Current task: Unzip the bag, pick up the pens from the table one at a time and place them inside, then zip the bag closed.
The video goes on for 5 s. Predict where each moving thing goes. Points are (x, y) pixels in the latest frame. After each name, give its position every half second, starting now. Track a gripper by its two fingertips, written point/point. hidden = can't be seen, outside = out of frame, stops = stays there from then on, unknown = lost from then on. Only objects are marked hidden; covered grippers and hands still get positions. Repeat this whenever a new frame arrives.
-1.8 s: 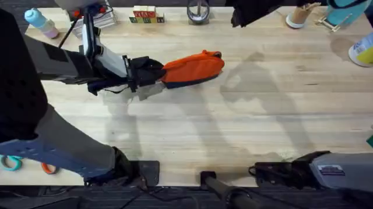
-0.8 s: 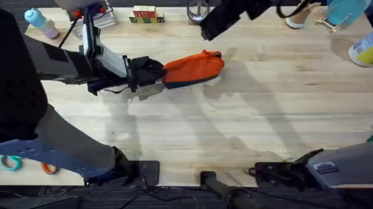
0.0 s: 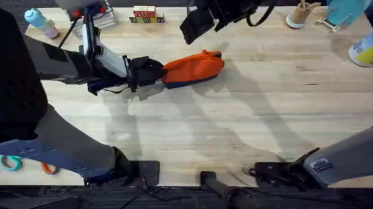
robot's right gripper: (189, 39)/(215, 28) (195, 38)/(223, 28) (195, 42)/(221, 32) (201, 38)/(227, 32) (200, 41)/(225, 35) (198, 47)/(223, 41) (197, 52)/(215, 48) (202, 52)/(211, 50) (207, 52)/(207, 52) (207, 48)/(207, 48) (212, 35)/(212, 35)

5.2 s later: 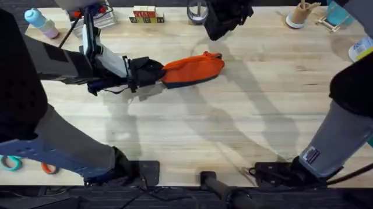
robot's right gripper: (214, 37)/(214, 37) (216, 31)/(217, 31) (203, 36)/(230, 29) (199, 44)/(224, 36) (198, 51)/(221, 44) (196, 57)/(219, 51) (199, 57)/(214, 53) (207, 57)/(208, 57) (208, 57)/(208, 57) (214, 54)/(214, 54) (226, 49)/(226, 49)

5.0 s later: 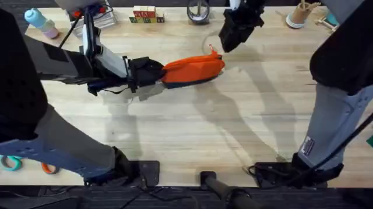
robot's right gripper: (226, 49)/(226, 49) (231, 48)/(231, 48) (228, 41)/(241, 40) (229, 28)/(256, 25) (213, 35)/(238, 30) (209, 36)/(233, 31) (206, 47)/(228, 42) (201, 56)/(222, 51) (207, 56)/(218, 53) (213, 56)/(214, 56) (215, 56)/(215, 56)

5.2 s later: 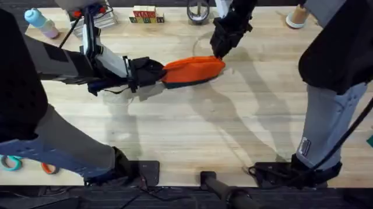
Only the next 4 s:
robot's left gripper: (165, 69)/(165, 69) (165, 69)/(165, 69) (165, 69)/(165, 69) (165, 69)/(165, 69) (165, 69)/(165, 69) (165, 69)/(165, 69) (165, 69)/(165, 69) (162, 58)/(169, 79) (159, 52)/(167, 75)
robot's right gripper: (219, 55)/(219, 55) (238, 50)/(238, 50) (237, 49)/(237, 49) (252, 24)/(252, 24) (269, 14)/(273, 13) (269, 62)/(302, 51) (265, 76)/(295, 65) (263, 78)/(292, 67) (263, 78)/(292, 67)

